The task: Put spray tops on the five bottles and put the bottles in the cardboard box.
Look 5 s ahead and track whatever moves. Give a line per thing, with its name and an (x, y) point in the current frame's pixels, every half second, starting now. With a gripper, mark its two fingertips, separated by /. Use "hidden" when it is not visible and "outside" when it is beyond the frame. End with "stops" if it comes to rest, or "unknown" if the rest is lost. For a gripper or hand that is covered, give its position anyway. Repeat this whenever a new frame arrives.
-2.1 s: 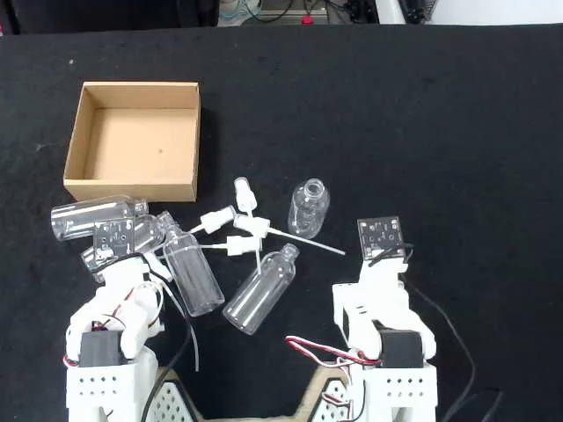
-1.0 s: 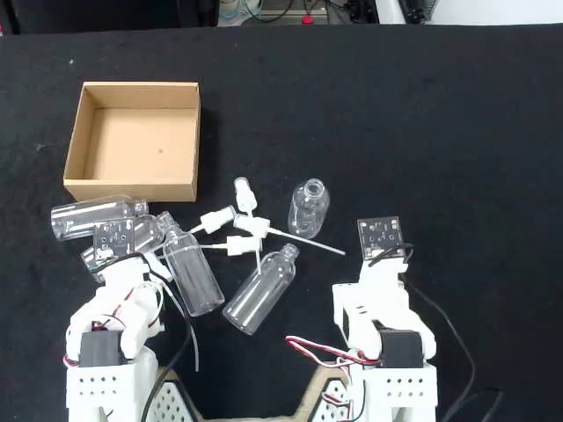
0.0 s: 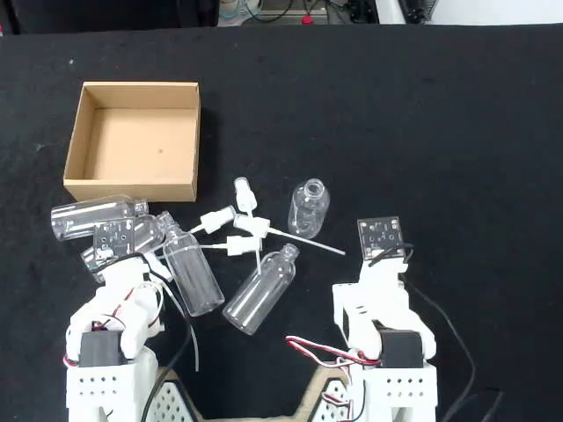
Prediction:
left gripper: (118, 278)/(127, 278) (118, 278)/(127, 278) (118, 278)/(127, 278) (118, 278)/(127, 278) (118, 278)/(127, 278) (125, 278)/(134, 279) (107, 279)/(116, 278) (85, 270)/(100, 265) (63, 256)/(86, 247) (48, 248)/(93, 232) (68, 245)/(127, 237)

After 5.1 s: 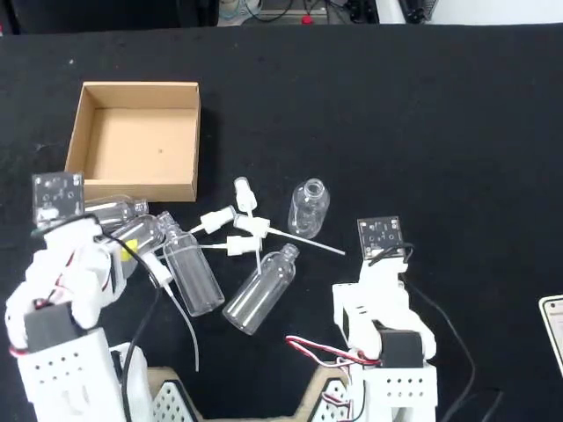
left gripper: (74, 244)/(135, 239) (82, 246)/(148, 248) (105, 246)/(175, 250) (123, 247)/(197, 248) (131, 251)/(205, 248) (143, 255)/(207, 252) (151, 256)/(211, 252) (157, 256)/(216, 249) (163, 255)/(221, 247) (168, 255)/(218, 248) (166, 251)/(209, 250)
right gripper: (362, 274)/(371, 273) (362, 274)/(371, 273) (362, 274)/(371, 273) (356, 267)/(364, 266) (349, 253)/(357, 251) (363, 234)/(371, 231) (367, 226)/(375, 223) (365, 225)/(373, 222) (363, 225)/(371, 222) stops

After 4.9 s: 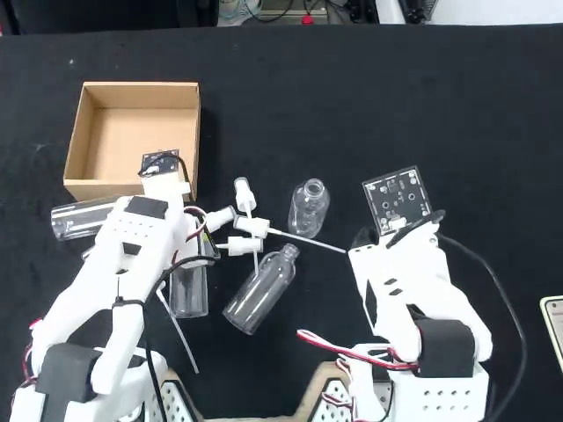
clear plastic bottle: (188, 268) (147, 262) (52, 287) (29, 332) (36, 329) (40, 329) (43, 326) (44, 324) (44, 316) (25, 315) (22, 311)
left gripper: (171, 255)/(213, 251) (131, 243)/(178, 249) (38, 268)/(89, 275) (17, 304)/(68, 309) (20, 297)/(73, 299) (25, 294)/(80, 295) (28, 298)/(83, 302) (30, 304)/(84, 310) (28, 308)/(77, 316) (9, 301)/(56, 304) (6, 296)/(51, 295)
right gripper: (362, 229)/(369, 226) (357, 230)/(365, 227) (327, 242)/(335, 237) (266, 261)/(272, 255) (256, 271)/(262, 266) (254, 273)/(260, 268) (255, 274)/(261, 268) (256, 274)/(262, 269) (256, 274)/(262, 269) (245, 252)/(273, 239) (205, 264)/(234, 247)

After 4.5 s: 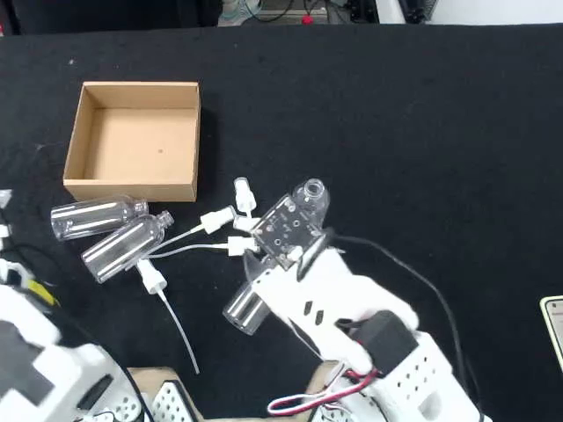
clear plastic bottle: (25, 315) (22, 311) (19, 308) (18, 306) (18, 306) (18, 304) (40, 247) (102, 193) (148, 180) (170, 185) (184, 188)
white spray top with tube: (163, 298) (163, 298) (163, 298) (164, 298) (167, 298) (183, 285) (218, 216) (263, 136) (275, 98) (268, 84) (248, 76)
left gripper: (9, 301)/(56, 304) (6, 296)/(51, 295) (3, 291)/(45, 285) (2, 288)/(42, 280) (2, 288)/(42, 280) (2, 287)/(43, 279) (21, 230)/(65, 221) (85, 172)/(132, 166) (132, 157)/(180, 154) (155, 160)/(202, 162) (169, 162)/(216, 165)
right gripper: (245, 252)/(273, 239) (205, 264)/(234, 247) (165, 276)/(196, 255) (142, 283)/(171, 263) (146, 283)/(166, 269) (159, 266)/(177, 254) (192, 194)/(219, 182) (242, 114)/(279, 100) (260, 74)/(300, 61) (256, 58)/(297, 47) (236, 50)/(273, 41)

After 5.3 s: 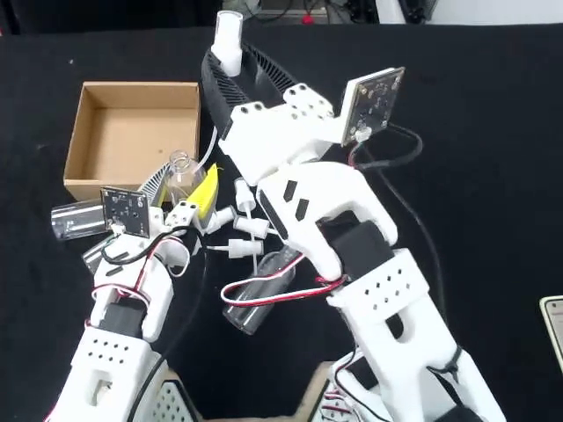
clear plastic bottle: (185, 189) (206, 197) (221, 203) (225, 206) (225, 209) (223, 211) (222, 213) stops
white spray top with tube: (223, 79) (288, 60) (295, 80) (270, 105) (244, 107) (231, 114) (228, 126) (226, 140) (235, 167) (232, 174) (231, 180)
left gripper: (170, 162)/(216, 164) (191, 168)/(236, 174) (207, 172)/(251, 182) (212, 175)/(256, 186) (213, 178)/(256, 190) (215, 180)/(257, 194) (217, 181)/(258, 197) (217, 183)/(259, 198) stops
right gripper: (209, 51)/(241, 42) (278, 33)/(314, 26) (286, 52)/(321, 49) (254, 83)/(289, 72) (224, 90)/(257, 72) (210, 98)/(240, 78) (205, 111)/(233, 91) (206, 126)/(231, 107) (220, 154)/(248, 135) (218, 163)/(245, 144) (218, 171)/(243, 153)

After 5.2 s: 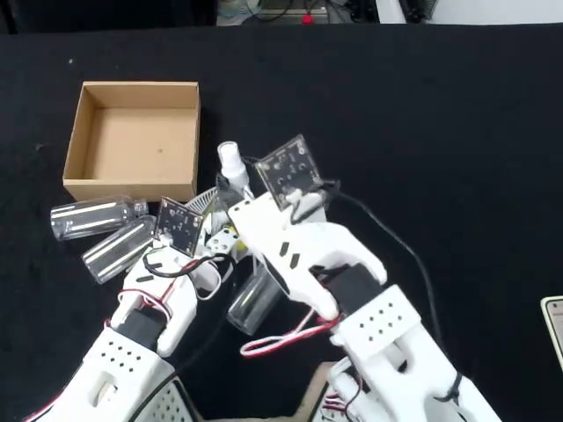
clear plastic bottle: (220, 217) (221, 215) (222, 215) (222, 218) (220, 219) (218, 215) (203, 203) (156, 172) (105, 131) (92, 100) (90, 88)
white spray top with tube: (231, 183) (230, 186) (230, 186) (230, 190) (225, 195) (221, 190) (203, 175) (151, 142) (95, 96) (84, 64) (81, 56)
left gripper: (219, 186)/(260, 202) (222, 184)/(263, 200) (223, 184)/(263, 200) (223, 186)/(263, 204) (221, 186)/(261, 203) (214, 183)/(255, 198) (192, 173)/(235, 181) (136, 143)/(187, 140) (78, 101)/(134, 92) (69, 76)/(120, 64) (69, 64)/(113, 54)
right gripper: (218, 174)/(244, 157) (231, 172)/(267, 148) (232, 149)/(241, 141) (228, 137)/(238, 132) (231, 155)/(241, 148) (272, 159)/(282, 152) (364, 161)/(374, 158) (404, 200)/(414, 200) (399, 237)/(408, 239) stops

